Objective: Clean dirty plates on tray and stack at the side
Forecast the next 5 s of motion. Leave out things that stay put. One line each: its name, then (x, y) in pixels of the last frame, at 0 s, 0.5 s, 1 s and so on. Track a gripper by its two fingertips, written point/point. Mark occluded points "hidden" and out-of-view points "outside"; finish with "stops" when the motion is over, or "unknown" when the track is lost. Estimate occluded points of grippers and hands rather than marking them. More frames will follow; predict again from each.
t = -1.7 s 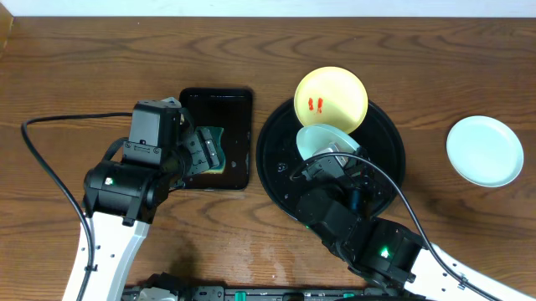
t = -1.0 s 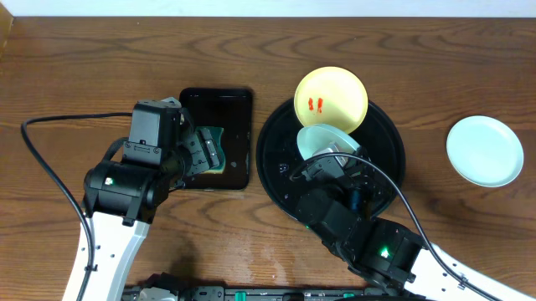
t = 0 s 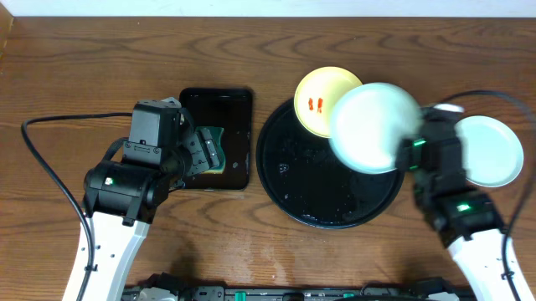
light blue plate: (375, 128) (464, 146) (486, 150) stops
yellow plate: (331, 102) (331, 102) (331, 102) (331, 102) (331, 102) (329, 104) (331, 123) (331, 143) (331, 163) stops
robot's left gripper: (185, 146)/(222, 137) (185, 146)/(222, 137) (185, 146)/(222, 137) (185, 146)/(222, 137) (185, 146)/(222, 137) (185, 146)/(222, 137) (185, 146)/(222, 137) (185, 146)/(222, 137) (185, 149)/(222, 140) (187, 144)/(220, 137) (209, 145)/(213, 144)
robot's right gripper: (423, 133)/(423, 133) (509, 173)/(509, 173) (508, 172)/(514, 184) (394, 124)/(409, 128) (361, 106)/(381, 106) (364, 105)/(364, 105) (374, 144)/(374, 144) (361, 170)/(372, 171) (360, 153)/(366, 153) (364, 159)/(364, 159) (364, 159)/(364, 159)

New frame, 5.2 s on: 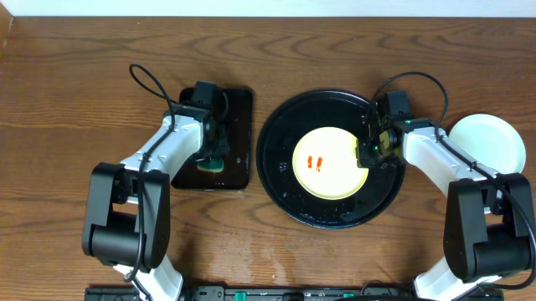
green and yellow sponge: (211, 150) (214, 156) (214, 158) (246, 140) (292, 153) (317, 163) (309, 157) (312, 157) (314, 157) (308, 155) (302, 153)
robot's left gripper: (210, 147)/(212, 147) (201, 144)/(220, 141) (211, 151)/(212, 151) (242, 131)/(244, 131) (316, 153)/(318, 153) (324, 164)/(326, 164) (290, 151)/(292, 151) (325, 152)/(327, 152) (321, 163)/(323, 163) (288, 149)/(290, 149) (300, 154)/(302, 154)

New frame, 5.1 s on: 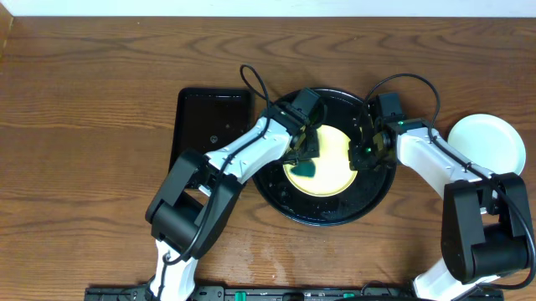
yellow plate: (320, 161) (321, 161) (320, 161) (319, 161) (319, 161) (319, 161) (319, 161) (335, 146) (339, 136) (333, 125) (330, 131)
green and yellow sponge: (305, 154) (321, 160) (303, 158) (298, 146) (277, 135) (249, 143) (220, 151) (214, 153) stops
robot's left gripper: (306, 154)/(308, 154) (327, 162)/(329, 163) (288, 155)/(290, 155) (289, 145)/(291, 145) (268, 117)/(270, 117) (212, 136)/(215, 135) (199, 137)/(229, 132) (190, 128)/(225, 123) stops
robot's right gripper: (357, 162)/(357, 162) (357, 162)/(357, 162) (356, 163)/(356, 163) (355, 163)/(355, 163) (356, 163)/(356, 163) (355, 163)/(355, 163) (354, 164)/(354, 164) (373, 146)/(373, 146) (378, 123)/(378, 123) (362, 121)/(362, 121) (349, 130)/(349, 130)

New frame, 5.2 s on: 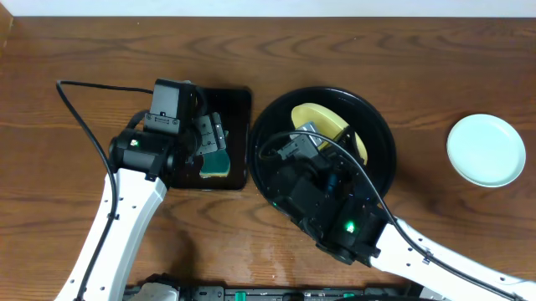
yellow plate: (329, 135) (332, 135) (331, 134) (349, 130) (396, 122) (457, 130) (488, 146) stops
robot's right gripper: (350, 130)/(350, 130) (351, 130)/(351, 130) (350, 129)/(350, 129) (347, 124)/(347, 124) (391, 124)/(391, 124) (510, 154)/(510, 154) (508, 143)/(518, 162) (395, 107)/(428, 109) (351, 145)/(386, 136) (375, 162)/(421, 143) (387, 187)/(434, 176)

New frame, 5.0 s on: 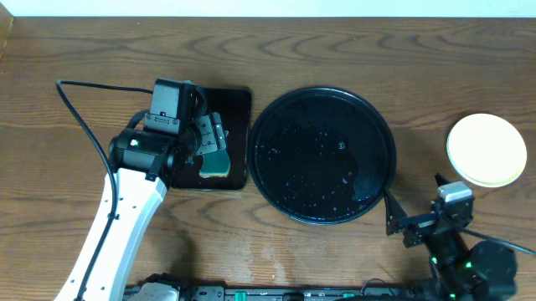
robot's left gripper: (189, 128)/(225, 123) (189, 128)/(225, 123) (189, 128)/(225, 123) (189, 128)/(225, 123) (189, 128)/(225, 123) (189, 128)/(225, 123) (178, 121)/(216, 116) (152, 140)/(194, 143) (154, 159)/(193, 163) (157, 163)/(195, 166) (159, 167)/(196, 169)
robot's right gripper: (387, 187)/(434, 176) (377, 178)/(421, 167) stops

